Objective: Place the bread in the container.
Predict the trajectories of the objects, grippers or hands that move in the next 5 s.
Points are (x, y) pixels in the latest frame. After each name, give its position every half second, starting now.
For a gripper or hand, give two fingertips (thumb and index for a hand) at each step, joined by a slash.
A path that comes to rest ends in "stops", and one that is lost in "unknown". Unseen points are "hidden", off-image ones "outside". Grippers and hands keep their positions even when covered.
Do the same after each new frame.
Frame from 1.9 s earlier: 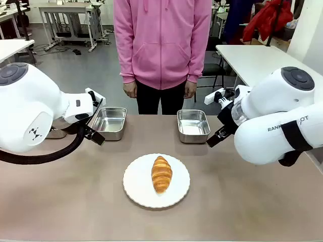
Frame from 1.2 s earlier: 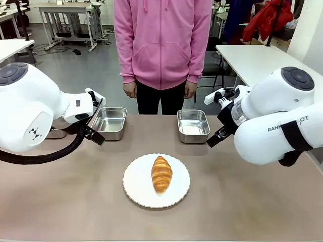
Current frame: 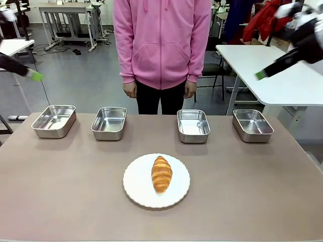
robot's left gripper: (38, 80)/(26, 73) (4, 82)/(2, 74) (1, 81)/outside outside outside outside stops
robot's right gripper: (277, 67)/(259, 77) (306, 70)/(293, 78) (308, 68)/(294, 76) (313, 69)/(300, 75) (313, 66)/(301, 72) stops

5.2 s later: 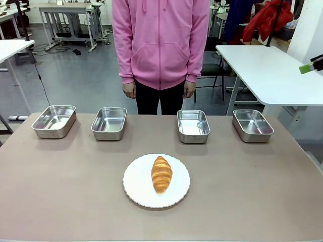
hand on the left: (135, 97)/(132, 98) (130, 99)/(128, 106) (125, 101)/(122, 108) (121, 103)/(116, 108) (120, 103)/(114, 108) (120, 103)/(114, 108) stops
hand on the right: (184, 96)/(187, 98) (185, 96)/(187, 97) (191, 95)/(194, 97) (200, 95)/(202, 96) (204, 95)/(206, 97) (201, 96)/(204, 97) (196, 94)/(198, 96) (190, 93)/(193, 95) (187, 94)/(189, 95) stops
robot's left gripper: outside outside outside outside outside outside (29, 61)/(22, 60) (111, 96)/(89, 95) (141, 136)/(117, 133) (137, 130)/(113, 127) (161, 147)/(135, 143)

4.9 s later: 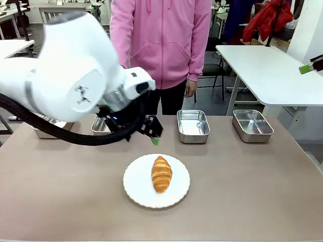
golden croissant: (161, 174) (161, 174) (161, 174) (161, 174) (161, 174) (161, 175) (160, 172) (154, 155) (148, 138) (137, 120) (116, 106)
robot's left gripper: (154, 142)/(129, 138) (170, 163)/(143, 159) (171, 173)/(143, 169) (174, 178)/(147, 175) (174, 178)/(149, 175) (173, 179)/(150, 176) (169, 179)/(156, 177) (169, 178)/(158, 177) (171, 168)/(160, 166) (141, 120)/(130, 118) (122, 107)/(113, 105)

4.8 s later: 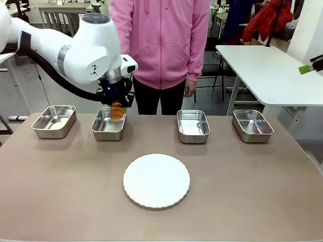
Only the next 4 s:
golden croissant: (117, 108) (115, 103) (110, 107) (108, 115) (110, 120) (112, 123) stops
hand on the left: (120, 101)/(113, 108) (120, 101)/(113, 108) (120, 101)/(113, 108) (120, 101)/(113, 108) (120, 100)/(113, 108) (120, 100)/(113, 108) (120, 100)/(113, 108) (122, 100)/(116, 107) (128, 96)/(125, 103)
robot's left gripper: (124, 111)/(115, 110) (122, 107)/(113, 105) (118, 111)/(109, 110) (115, 120)/(106, 118) (118, 119)/(104, 117) (120, 117)/(101, 115) (121, 117)/(102, 114) (121, 113)/(101, 109) (111, 103)/(87, 98)

